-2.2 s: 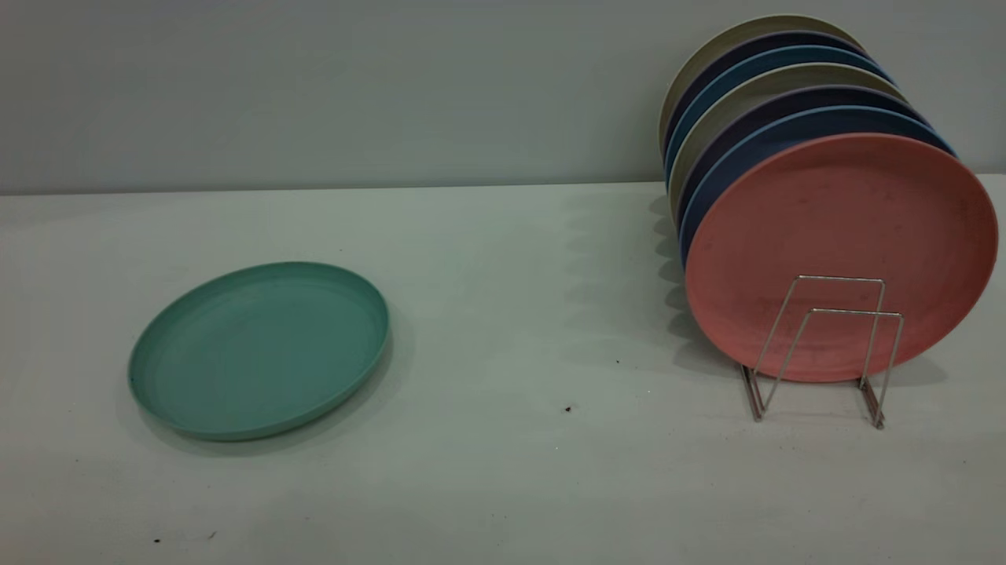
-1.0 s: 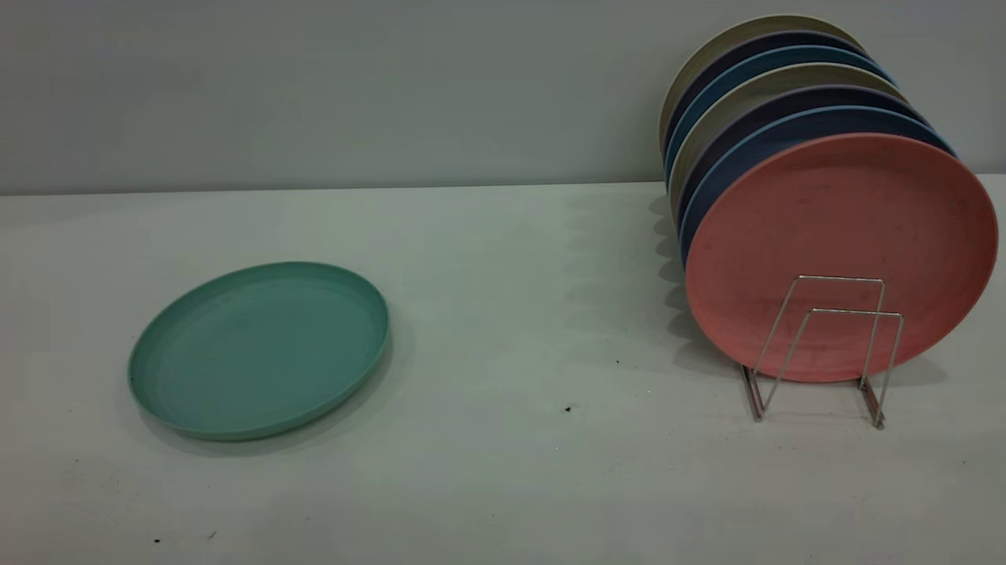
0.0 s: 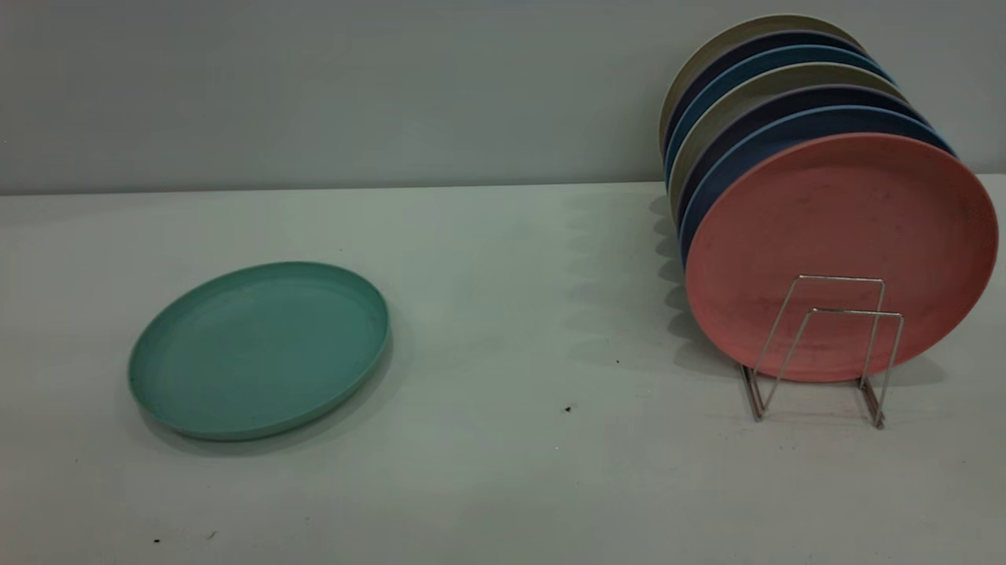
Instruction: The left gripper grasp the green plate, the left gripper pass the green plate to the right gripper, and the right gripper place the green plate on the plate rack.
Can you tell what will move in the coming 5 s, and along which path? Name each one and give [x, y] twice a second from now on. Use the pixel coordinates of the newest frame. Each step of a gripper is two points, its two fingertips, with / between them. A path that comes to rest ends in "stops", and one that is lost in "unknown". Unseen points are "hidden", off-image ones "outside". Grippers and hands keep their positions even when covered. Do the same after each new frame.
green plate: [259, 350] [259, 350] [259, 350] [259, 350] [259, 350] [259, 350] [261, 350] [268, 348] [283, 346] [328, 335] [409, 344]
robot's left gripper: outside outside outside [7, 299]/[71, 280] [101, 354]/[150, 337] [141, 372]/[183, 358] [152, 365]/[172, 359] [166, 367]/[179, 362] [176, 357]/[179, 356] [241, 279]/[241, 279] [358, 261]/[358, 261]
robot's right gripper: outside outside [648, 110]/[708, 101] [535, 174]/[591, 172] [515, 160]/[573, 163] [515, 161]/[572, 164] [515, 167]/[572, 169] [514, 167]/[572, 169] [512, 171]/[569, 175] [567, 201]/[616, 203] [525, 196]/[565, 202]

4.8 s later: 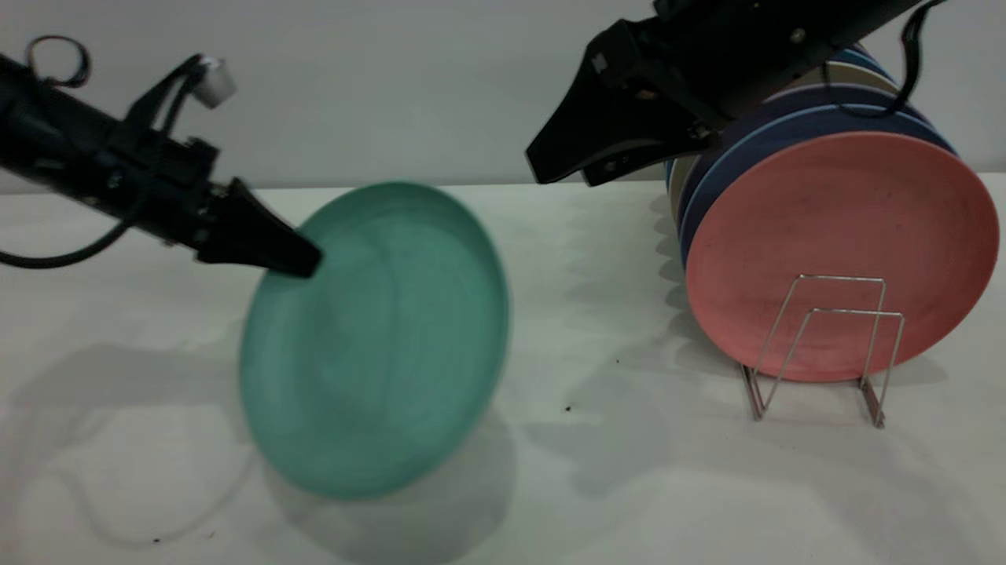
green plate: [374, 341] [460, 348] [479, 330] [499, 313] [507, 314] [513, 319] [545, 297] [615, 198] [747, 151] [862, 134] [851, 168]
robot's left gripper: [313, 262]/[314, 262] [397, 256]/[397, 257] [411, 245]/[411, 246] [426, 220]/[426, 221] [450, 222]/[450, 223] [440, 217]/[454, 228] [369, 165]/[377, 168] [309, 139]/[312, 136] stops
robot's right gripper: [538, 166]/[582, 171] [542, 247]/[578, 246] [551, 251]/[587, 248] [550, 248]/[586, 246] [559, 258]/[573, 258] [561, 259]/[571, 258] [583, 228]/[591, 225] [637, 151]/[640, 142] [783, 59]/[780, 43] [886, 57]/[885, 44] [865, 109]/[864, 97]

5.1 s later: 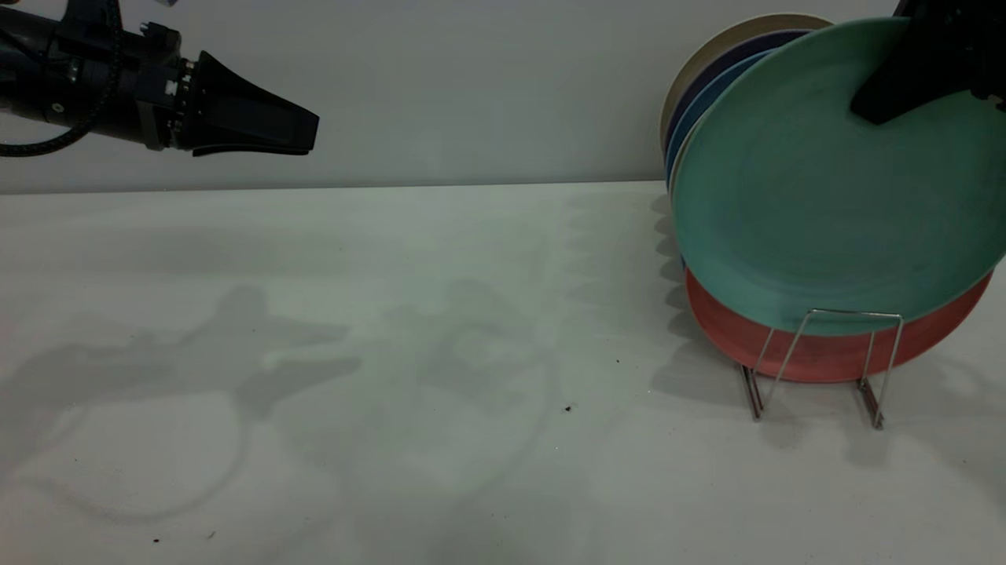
green plate: [849, 176] [853, 219] [857, 263] [858, 299] [849, 301] stops
robot's left gripper: [310, 140]/[312, 134] [310, 140]/[312, 134] [310, 140]/[312, 134] [310, 139]/[311, 132] [283, 69]/[285, 34] outside outside outside outside outside outside
robot's right gripper: [864, 115]/[863, 103] [853, 162]/[854, 140] [848, 154]/[851, 115] [893, 96]/[890, 66] outside outside outside outside outside outside outside

